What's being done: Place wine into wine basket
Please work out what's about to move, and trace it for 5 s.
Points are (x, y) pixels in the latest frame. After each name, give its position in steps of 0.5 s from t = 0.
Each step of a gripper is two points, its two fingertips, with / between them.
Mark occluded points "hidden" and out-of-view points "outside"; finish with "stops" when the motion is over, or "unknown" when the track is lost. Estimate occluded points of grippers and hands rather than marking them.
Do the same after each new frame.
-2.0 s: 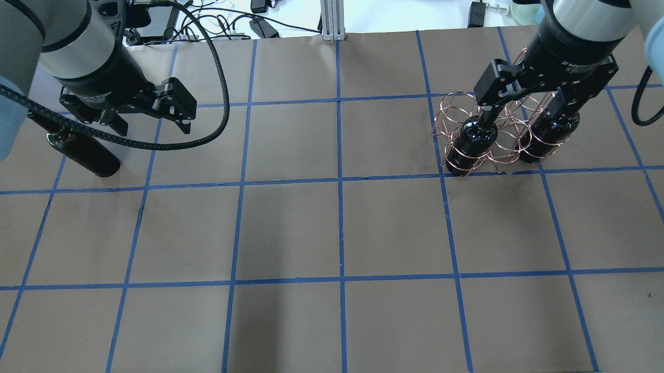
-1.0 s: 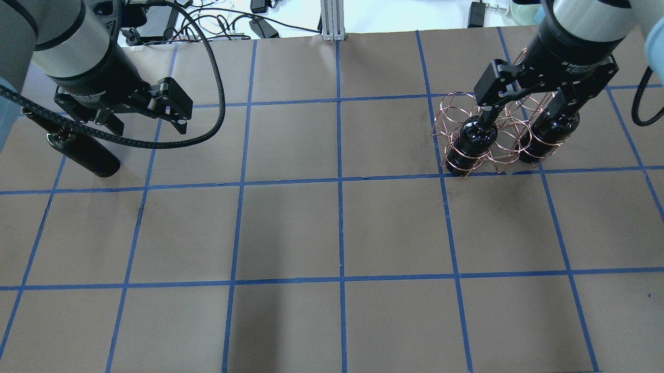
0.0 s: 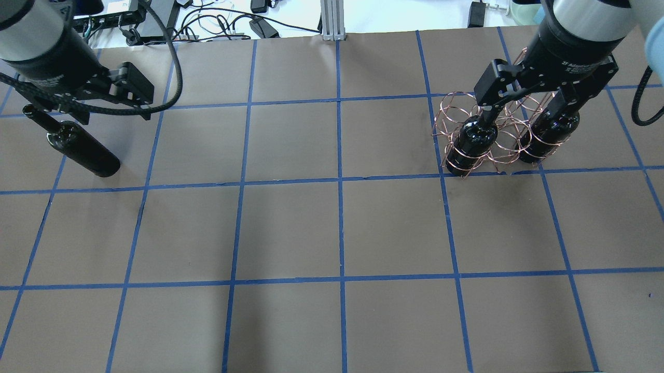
dark wine bottle: (80, 146) (80, 146) (80, 146) (80, 146) (80, 146) (80, 146) (80, 146) (80, 146) (80, 146) (83, 140) (109, 126)
robot's left gripper: (87, 118)/(144, 114) (17, 97)/(70, 95) outside/(37, 96) outside/(42, 109) (14, 117)/(52, 114) (26, 122)/(56, 120) (33, 121)/(58, 120) (33, 122)/(57, 121) (34, 123)/(56, 122) (39, 125)/(53, 124) (68, 100)/(83, 100)

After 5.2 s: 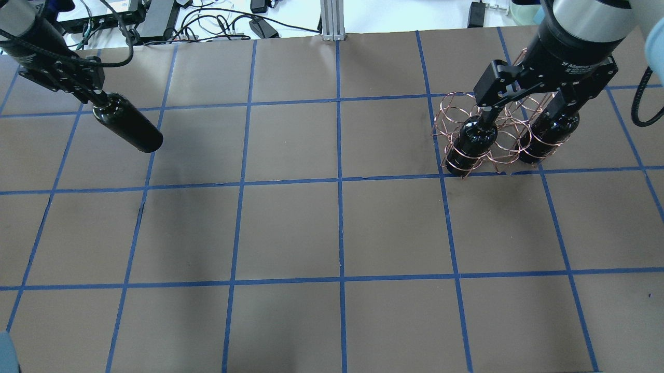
dark wine bottle: (125, 120) (178, 142) (209, 166) (236, 190) (264, 214) (271, 225) (273, 232) (274, 239) (274, 243) stops
robot's left gripper: (89, 99)/(104, 98) (149, 124)/(165, 124) (200, 146)/(216, 146) (236, 183)/(253, 183) (250, 204)/(266, 204) (250, 212)/(267, 213) (255, 219)/(271, 220) (246, 220)/(277, 221) (216, 161)/(267, 161) (137, 118)/(190, 109) (69, 110)/(125, 100)
robot's right gripper: (488, 118)/(549, 114) (488, 118)/(549, 114) (488, 118)/(549, 114) (488, 118)/(548, 114) (488, 118)/(549, 114) (488, 118)/(549, 114) (488, 118)/(549, 114) (488, 119)/(549, 115) (487, 117)/(548, 113) (443, 112)/(504, 106) (336, 162)/(394, 159)

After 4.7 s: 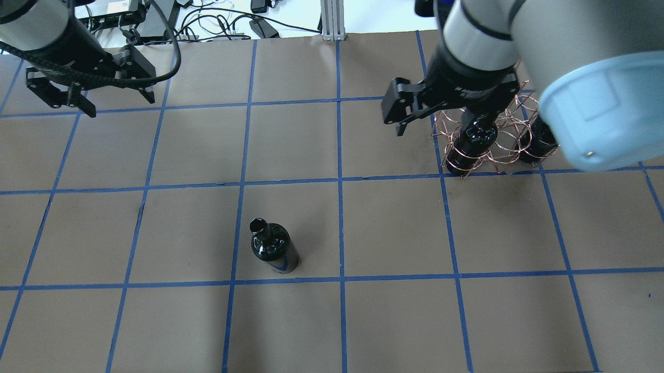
dark wine bottle: (273, 246) (273, 246) (273, 246) hidden hidden hidden hidden hidden hidden hidden (354, 214)
robot's left gripper: (98, 112)/(152, 99) (60, 110)/(116, 102) (58, 115)/(115, 107) (55, 119)/(112, 110) (43, 127)/(101, 118) (42, 128)/(100, 119) (44, 130)/(102, 120) (46, 130)/(104, 121) stops
robot's right gripper: (401, 130)/(461, 125) (274, 187)/(329, 189) (223, 214)/(275, 222) (237, 233)/(288, 237) (248, 240)/(289, 242) (247, 236)/(282, 236) (249, 237)/(282, 237) (253, 239)/(281, 238) (257, 238)/(275, 238) (264, 230)/(282, 230) (343, 200)/(362, 199)

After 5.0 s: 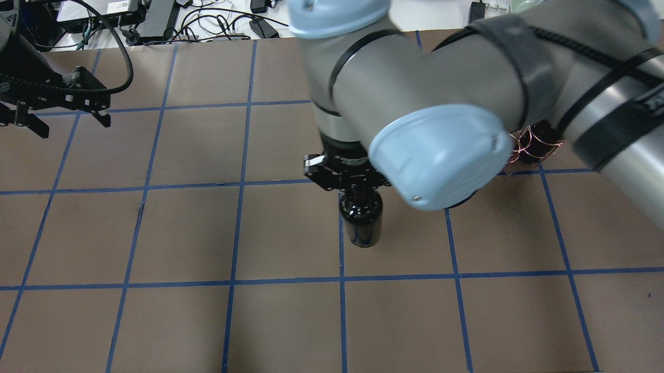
dark wine bottle: (360, 212) (450, 187) (514, 164) (521, 144) (528, 124) (529, 112) (527, 109) (533, 107) (531, 105) stops
robot's left gripper: (49, 132)/(107, 122) (70, 130)/(126, 119) (107, 129)/(164, 121) (112, 132)/(170, 125) stops
robot's right gripper: (350, 197)/(370, 196) (461, 160)/(482, 157) (536, 140)/(558, 137) (559, 112)/(581, 108) (549, 90)/(568, 87) (544, 84)/(562, 80) (543, 78)/(561, 74) (551, 73)/(569, 69) (547, 66)/(565, 61) (546, 69)/(563, 65) (543, 73)/(560, 69)

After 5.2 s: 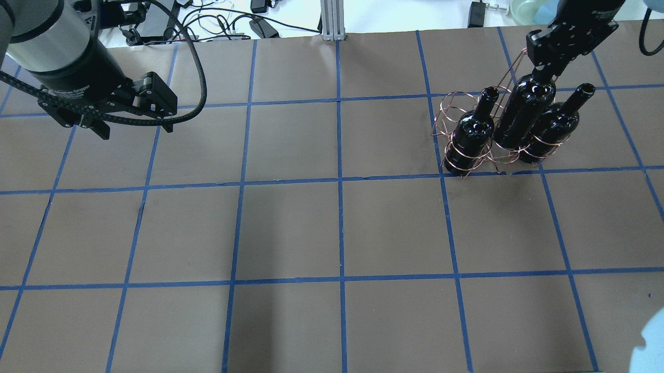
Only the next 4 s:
dark wine bottle: (525, 109) (517, 122) (513, 130) stops
robot's right gripper: (540, 77)/(556, 73) (530, 93)/(546, 90) (524, 102)/(540, 98) (514, 98)/(555, 90) (519, 78)/(572, 66) (479, 84)/(541, 78) (460, 94)/(522, 89) (460, 98)/(523, 92) (464, 105)/(527, 99)

